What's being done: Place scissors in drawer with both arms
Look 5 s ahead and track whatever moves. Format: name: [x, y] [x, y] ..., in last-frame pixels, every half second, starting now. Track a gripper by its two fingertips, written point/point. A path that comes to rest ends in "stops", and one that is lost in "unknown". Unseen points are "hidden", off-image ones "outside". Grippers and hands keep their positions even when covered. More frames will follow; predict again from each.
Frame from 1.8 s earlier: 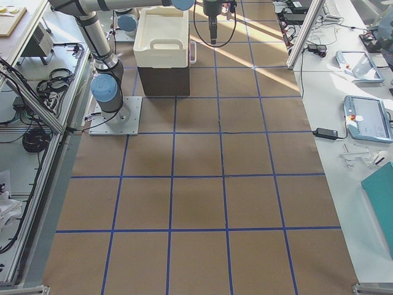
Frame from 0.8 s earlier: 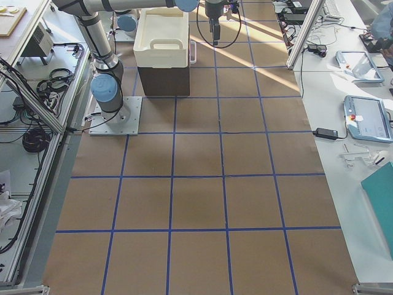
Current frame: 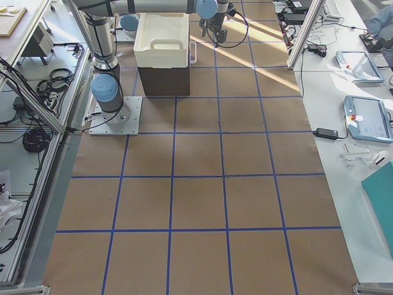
wooden drawer with white handle: [174, 57] [174, 57] [174, 57] [174, 57] [174, 57] [174, 57] [176, 57] [178, 57] [185, 56] [195, 56] [199, 56]
right gripper: [217, 47]/[203, 36] [215, 49]/[200, 40] [214, 52]/[198, 44] [212, 53]/[197, 48] [207, 54]/[194, 49] [204, 55]/[193, 51] [204, 56]/[194, 53] [206, 57]/[197, 54] [212, 58]/[204, 55] [222, 57]/[214, 55] [227, 57]/[219, 55]

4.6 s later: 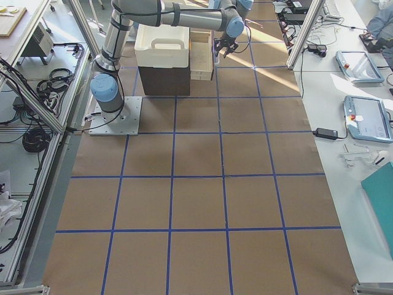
wooden drawer with white handle: [197, 56] [200, 56] [202, 57] stops
orange-handled scissors: hidden hidden hidden hidden hidden hidden hidden [213, 33] [208, 39] [204, 45] [205, 49]
right gripper: [225, 57]/[217, 55] [228, 57]/[220, 55] [231, 56]/[222, 55] [234, 56]/[225, 55] [229, 49]/[221, 46] [224, 43]/[216, 38] [215, 38]/[211, 32] [210, 40]/[210, 35] [211, 42]/[211, 37] stops
left gripper: outside outside outside outside outside outside [221, 23]/[223, 23] [213, 30]/[215, 31] [207, 36]/[210, 37] [203, 41]/[207, 41] [201, 41]/[208, 42]

